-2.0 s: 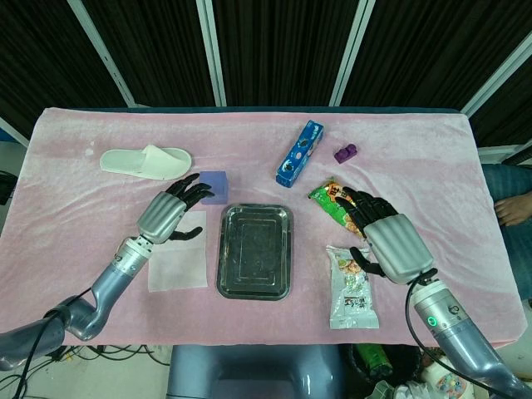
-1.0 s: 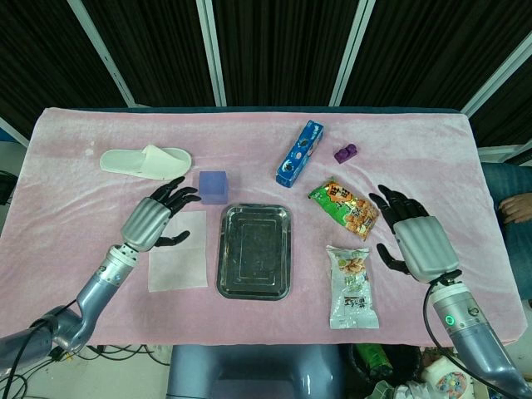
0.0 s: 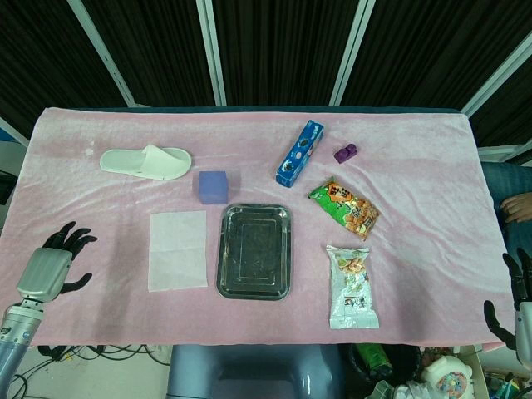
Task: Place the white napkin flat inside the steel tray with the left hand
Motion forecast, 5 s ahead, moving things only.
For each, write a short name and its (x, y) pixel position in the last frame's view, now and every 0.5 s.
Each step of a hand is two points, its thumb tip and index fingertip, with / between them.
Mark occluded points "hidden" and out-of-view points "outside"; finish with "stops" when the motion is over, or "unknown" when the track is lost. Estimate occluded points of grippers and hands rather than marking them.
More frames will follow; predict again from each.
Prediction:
white napkin: (178, 251) (178, 251) (178, 251) (178, 251) (179, 250) (180, 249) (179, 249) (178, 249) (176, 248) (176, 238) (190, 230)
left robot hand: (91, 274)/(96, 239) (130, 278)/(140, 250) (150, 289)/(164, 264) (149, 296)/(162, 272) (149, 289)/(159, 274) (150, 283)/(158, 273) (147, 280)/(154, 274) (146, 277)/(150, 274) (141, 272)/(145, 268) (141, 257)/(142, 253) (162, 253)/(161, 246)
right robot hand: (487, 302)/(505, 254) (480, 306)/(497, 260) (480, 308)/(497, 262) stops

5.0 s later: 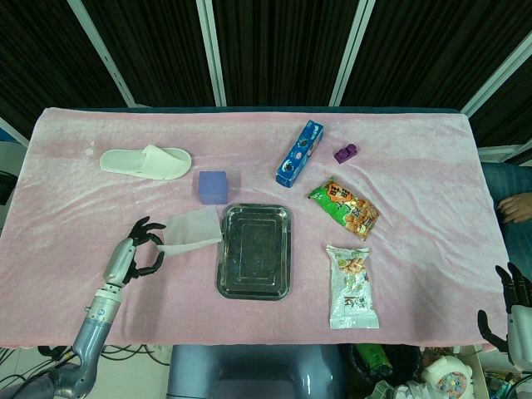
white napkin: (190, 230) (200, 234) (223, 252) (238, 265) (246, 261) (254, 255) (257, 254) (257, 256) (259, 255) (263, 251) (263, 249)
left robot hand: (162, 253)/(161, 246) (177, 253)/(178, 247) (200, 277)/(202, 273) (202, 278)/(205, 274) (209, 276)/(212, 273) (222, 274)/(224, 270) (228, 272)/(230, 268) (232, 274)/(234, 271) (232, 268)/(233, 263) (233, 263)/(234, 259) (234, 259)/(234, 254)

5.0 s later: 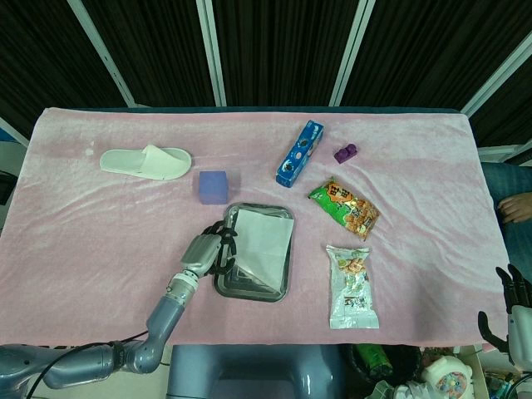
left robot hand: (234, 259)/(234, 254) (235, 279)/(242, 238) (227, 275)/(235, 232) (230, 265)/(245, 223) (249, 257)/(267, 222) (259, 261)/(278, 230) (257, 262)/(275, 233) (255, 265)/(274, 236) (252, 265)/(272, 239) (252, 260)/(271, 240) (249, 260)/(269, 244)

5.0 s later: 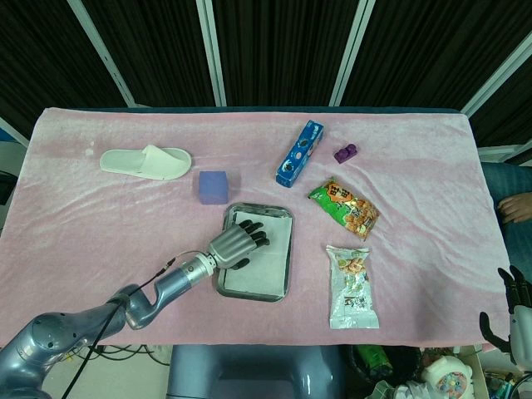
left robot hand: (249, 260)/(269, 244) (247, 258)/(267, 240) (244, 258)/(264, 241) (243, 258)/(265, 242) (243, 256)/(266, 239) (245, 255)/(268, 238) (247, 253)/(269, 238) (246, 255)/(270, 240) (246, 247)/(273, 225) (221, 232)/(242, 202) (98, 251)/(98, 206)
human hand: (499, 204)/(500, 210) (499, 204)/(500, 210) (499, 204)/(500, 210) (499, 204)/(500, 210) (499, 204)/(500, 210) (499, 204)/(500, 210) (499, 204)/(500, 210) (499, 204)/(500, 210) (499, 204)/(500, 210) (499, 204)/(500, 210) (508, 214)/(505, 219)

